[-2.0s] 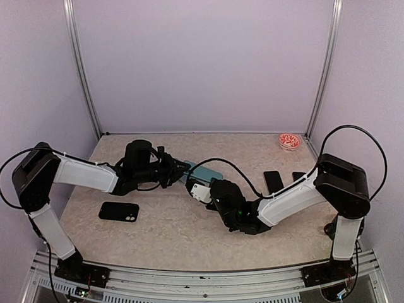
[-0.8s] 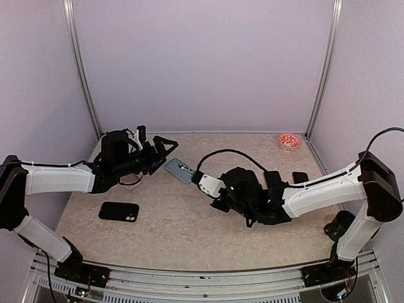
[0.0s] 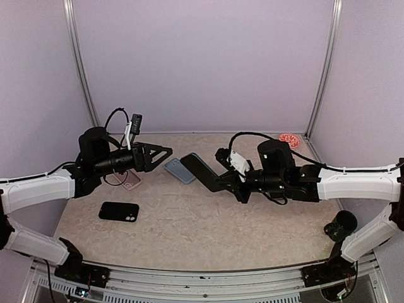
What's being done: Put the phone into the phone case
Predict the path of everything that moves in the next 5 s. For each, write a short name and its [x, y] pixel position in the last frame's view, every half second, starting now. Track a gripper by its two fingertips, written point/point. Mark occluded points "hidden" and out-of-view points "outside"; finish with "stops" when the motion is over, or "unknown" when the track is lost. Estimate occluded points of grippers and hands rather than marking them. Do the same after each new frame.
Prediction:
black phone with teal back: [202, 172] [199, 181] [196, 187] [197, 190] [197, 192] [197, 193] [195, 187] [190, 174] [190, 163] [199, 166] [205, 167]
robot's left gripper: [162, 148]/[171, 151] [172, 146]/[178, 157] [180, 158]/[185, 171] [186, 172]/[189, 183] [189, 179]/[190, 185] [190, 184]/[191, 186] [189, 180]/[189, 182] [179, 164]/[179, 165] [176, 158]/[176, 159] [187, 158]/[187, 159] [192, 158]/[192, 158]
robot's right gripper: [217, 182]/[217, 180] [214, 190]/[214, 188] [212, 197]/[213, 195] [212, 199]/[212, 197] [212, 199]/[212, 198] [212, 201]/[212, 200] [214, 198]/[213, 187] [216, 184]/[217, 171] [217, 169]/[214, 160] stops

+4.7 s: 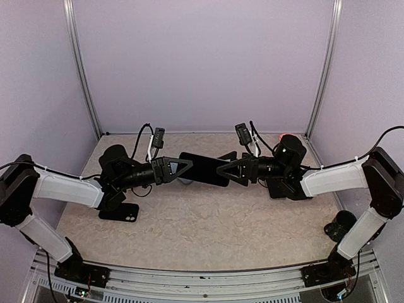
black phone with teal back: [204, 169] [206, 166] [208, 163] [210, 161] [210, 166] [210, 171] [216, 172] [221, 172] [223, 172] [225, 172] [233, 175]
light blue phone case: [181, 170] [181, 170] [181, 170] [181, 170] [181, 170] [181, 170] [181, 170] [181, 170] [181, 171] [183, 172] [192, 177]
robot's left gripper: [191, 163]/[191, 163] [192, 155]/[192, 156] [195, 155]/[195, 155] [197, 155]/[197, 155] [195, 155]/[197, 155] [168, 139]/[176, 135] [161, 142]/[173, 135] [166, 154]/[178, 146] [167, 155]/[180, 148] [170, 161]/[182, 154] [176, 169]/[187, 163]
robot's right gripper: [218, 170]/[212, 163] [218, 168]/[212, 162] [218, 167]/[213, 163] [215, 165]/[214, 164] [214, 169]/[214, 169] [215, 174]/[215, 174] [220, 173]/[221, 173] [224, 173]/[225, 173] [225, 173]/[226, 173] [227, 173]/[228, 173] [233, 178]/[234, 178]

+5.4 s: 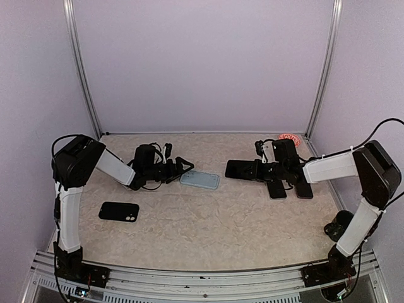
black phone with teal back: [242, 170] [239, 169] [236, 172] [239, 178] [248, 176] [245, 165] [233, 170] [225, 176] [221, 181] [217, 185] [215, 190]
light blue phone case: [200, 180] [203, 181] [203, 185] [208, 194] [209, 197] stops
robot's left gripper: [182, 174]/[193, 167] [183, 176]/[194, 168] [184, 181]/[194, 173] [188, 195]/[198, 186] [182, 197]/[194, 189] [176, 166]/[193, 158] [169, 175]/[186, 166] [176, 183]/[191, 173] [182, 190]/[196, 180] [184, 192]/[197, 181] [185, 193]/[198, 182]
robot's right gripper: [243, 171]/[244, 172] [239, 170]/[240, 170] [238, 174]/[239, 174] [242, 179]/[243, 180] [247, 178]/[249, 178] [246, 166]/[247, 166] [235, 172]/[236, 172] [228, 178]/[228, 179] [222, 184]/[223, 185] [219, 187]/[220, 188] [218, 191]/[219, 192]

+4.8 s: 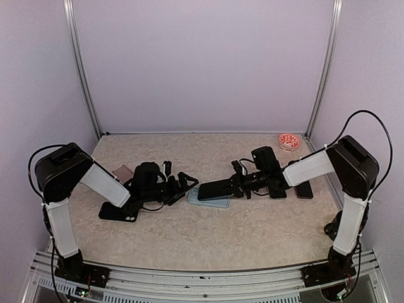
black phone with teal back: [216, 189] [214, 191] [213, 192] [211, 193] [210, 194] [209, 194] [207, 194] stops
robot's left gripper: [184, 193]/[197, 182] [187, 196]/[200, 184] [188, 196]/[200, 185] [188, 196]/[200, 185] [188, 196]/[201, 185] [189, 196]/[201, 185] [188, 196]/[201, 185] [186, 196]/[198, 185] [186, 196]/[198, 185] [194, 197]/[204, 188] [194, 197]/[205, 188]
robot's right gripper: [219, 190]/[219, 191] [217, 194]/[218, 195] [215, 195]/[216, 195] [214, 195]/[215, 196] [214, 196]/[214, 197] [212, 196]/[213, 197] [210, 196]/[211, 197] stops

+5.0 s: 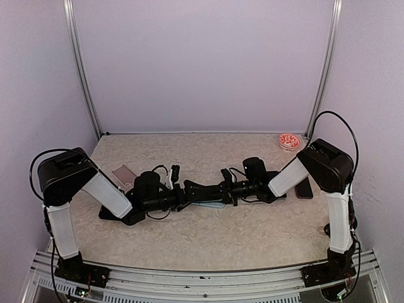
robot's left gripper: [195, 198]/[206, 189] [181, 187]/[193, 176] [176, 197]/[190, 186] [179, 200]/[192, 189] [182, 201]/[194, 191] [184, 202]/[194, 193] [184, 202]/[193, 194] [185, 202]/[191, 196] [186, 201]/[188, 198] [186, 200]/[188, 197] [187, 198]/[189, 195]

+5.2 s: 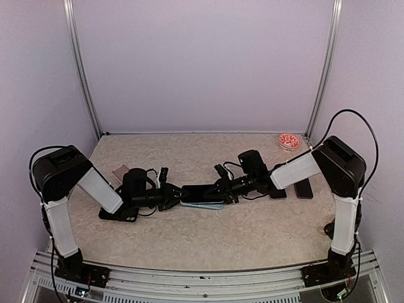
black phone with teal back: [202, 194] [202, 194] [203, 195] [203, 195] [202, 192] [200, 186] [198, 175] [202, 167] [205, 172] stops
light blue phone case: [202, 199] [202, 200] [201, 200] [201, 200] [201, 197] [199, 191] [197, 179] [201, 171] [204, 176] stops
robot's left gripper: [187, 196]/[189, 194] [188, 195]/[189, 193] [188, 193]/[189, 191] [187, 193]/[188, 192] [187, 191]/[188, 189] [184, 185]/[184, 184] [180, 178]/[180, 176] [184, 166]/[185, 164] [189, 172]/[190, 170] stops
robot's right gripper: [204, 197]/[208, 200] [206, 196]/[209, 199] [207, 197]/[213, 202] [209, 195]/[216, 201] [215, 194]/[222, 199] [222, 189]/[229, 192] [224, 195]/[231, 183] [221, 203]/[226, 182] [217, 203]/[223, 182] [215, 206]/[220, 184] [215, 208]/[219, 186]

